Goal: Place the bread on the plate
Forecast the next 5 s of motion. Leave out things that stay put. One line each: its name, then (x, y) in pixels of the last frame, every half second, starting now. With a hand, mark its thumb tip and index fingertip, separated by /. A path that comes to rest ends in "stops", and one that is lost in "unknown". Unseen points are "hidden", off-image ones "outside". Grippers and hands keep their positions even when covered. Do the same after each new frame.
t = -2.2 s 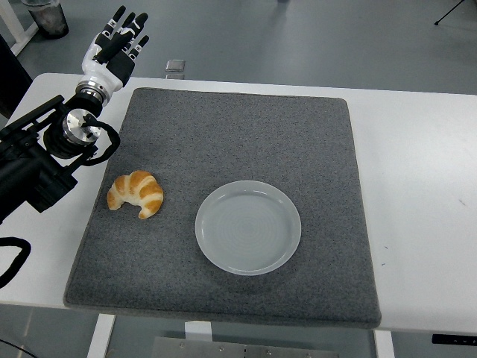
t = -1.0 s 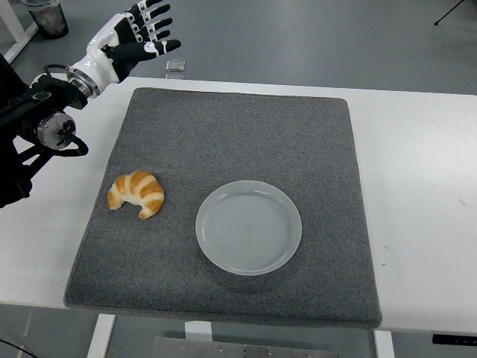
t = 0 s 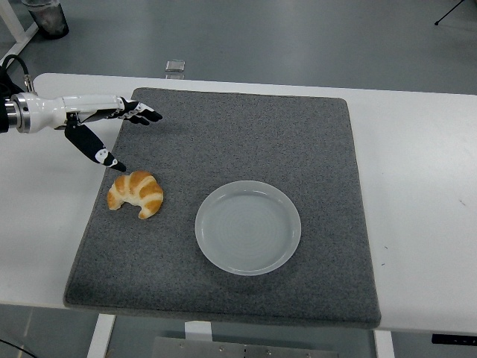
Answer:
croissant: (136, 193) (136, 193) (136, 193) (136, 193) (136, 193) (136, 192) (137, 188) (145, 173) (163, 107) (201, 67) (250, 101)
five-fingered robot hand: (125, 169)/(162, 117) (117, 190)/(161, 147) (119, 203)/(167, 166) (126, 209)/(174, 175) (124, 213)/(170, 184) (132, 209)/(168, 189) (137, 201)/(164, 187) (147, 184)/(171, 171) (166, 120)/(193, 104) (204, 83)/(235, 66) (251, 118)/(288, 103)

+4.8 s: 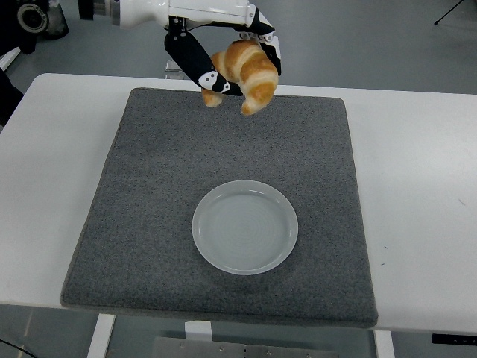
croissant: (241, 75) (264, 143) (250, 188) (235, 213) (230, 221) (234, 219) (243, 221) stops
five-fingered robot hand: (243, 92)/(279, 75) (264, 157)/(301, 148) (248, 199)/(281, 195) (232, 223)/(263, 221) (227, 230)/(257, 228) (232, 227)/(261, 225) (228, 231)/(280, 218) (240, 223)/(304, 198) (252, 119)/(292, 58) (172, 20)/(173, 4) (121, 20)/(110, 9)

